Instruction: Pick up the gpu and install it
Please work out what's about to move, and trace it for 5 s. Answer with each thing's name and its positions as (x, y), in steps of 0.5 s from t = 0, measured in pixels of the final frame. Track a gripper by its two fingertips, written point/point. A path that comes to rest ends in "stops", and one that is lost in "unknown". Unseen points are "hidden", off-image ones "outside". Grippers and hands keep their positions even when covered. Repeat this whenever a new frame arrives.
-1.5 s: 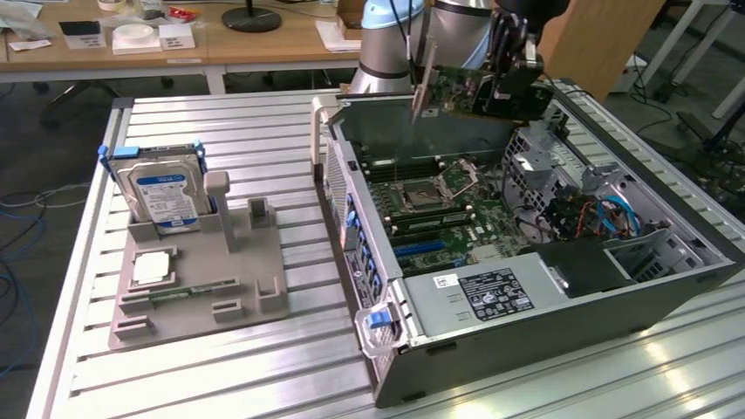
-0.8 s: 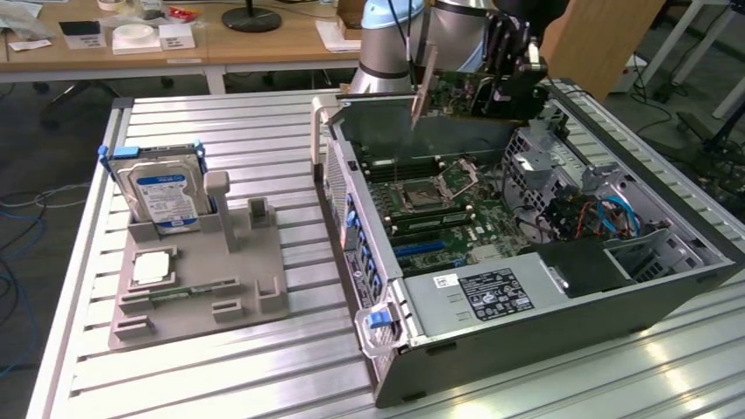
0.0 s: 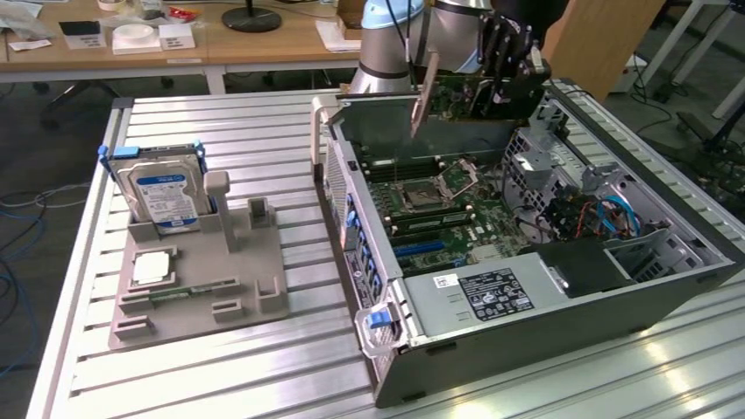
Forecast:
green graphics card: (478, 98) (477, 101) (476, 104) (474, 107) (473, 111) (472, 114) (471, 117) (469, 121) (467, 126) (465, 130) (464, 135)
gripper: (484, 105)/(489, 114) (482, 106)/(488, 115) (480, 110)/(486, 119) (479, 112)/(485, 121) (478, 115)/(484, 124) (477, 119)/(483, 128) (476, 122)/(482, 131) (474, 126)/(480, 135) (472, 132)/(478, 141) (470, 135)/(476, 144) (469, 139)/(475, 149)

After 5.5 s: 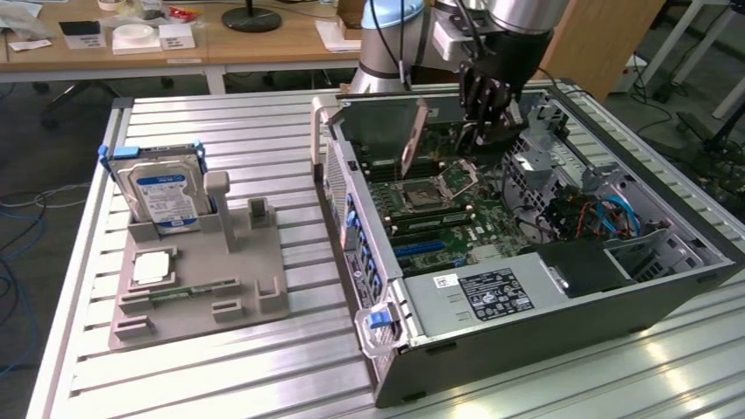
green graphics card: (462, 140) (459, 144) (457, 148) (456, 151) (454, 154) (453, 157) (452, 159) (450, 163) (449, 167) (447, 170) (446, 174)
gripper: (467, 143)/(473, 153) (464, 147)/(470, 156) (460, 152)/(465, 161) (458, 156)/(464, 166) (457, 159)/(462, 169) (456, 162)/(462, 171) (456, 163)/(462, 172) (457, 165)/(462, 174) (455, 168)/(461, 178) (454, 173)/(460, 182) (453, 178)/(458, 187)

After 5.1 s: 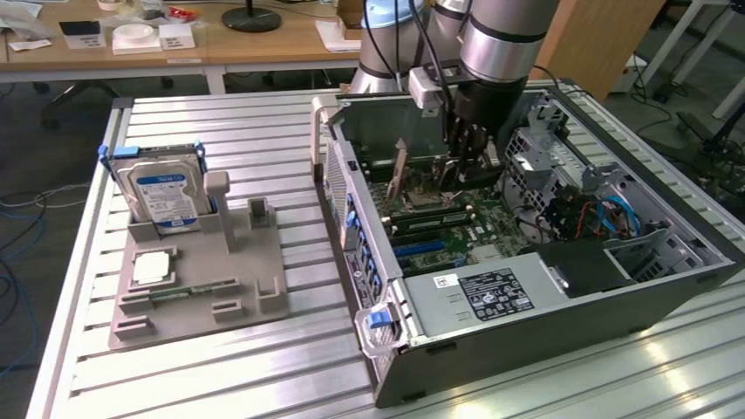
green graphics card: (446, 175) (444, 178) (443, 182) (441, 186) stops
gripper: (452, 179)/(457, 188) (449, 184)/(454, 193) (448, 187)/(453, 196) (446, 188)/(451, 198) (447, 190)/(452, 199) stops

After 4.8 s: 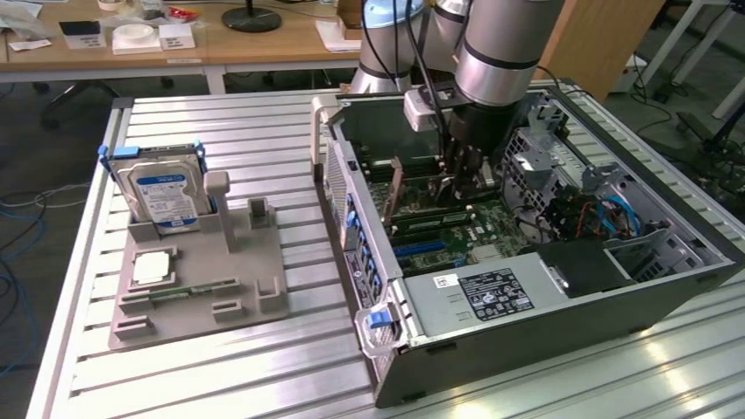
green graphics card: (442, 192) (442, 193) (441, 196) (441, 200) (441, 205) (439, 211) (438, 214) (436, 217) (435, 220) stops
gripper: (449, 194)/(454, 204) (449, 195)/(453, 205) (448, 199)/(453, 209) (448, 203)/(453, 213) (447, 206)/(452, 217) (444, 211)/(449, 221) (442, 215)/(447, 225) (441, 218)/(446, 228) (440, 220)/(445, 230) stops

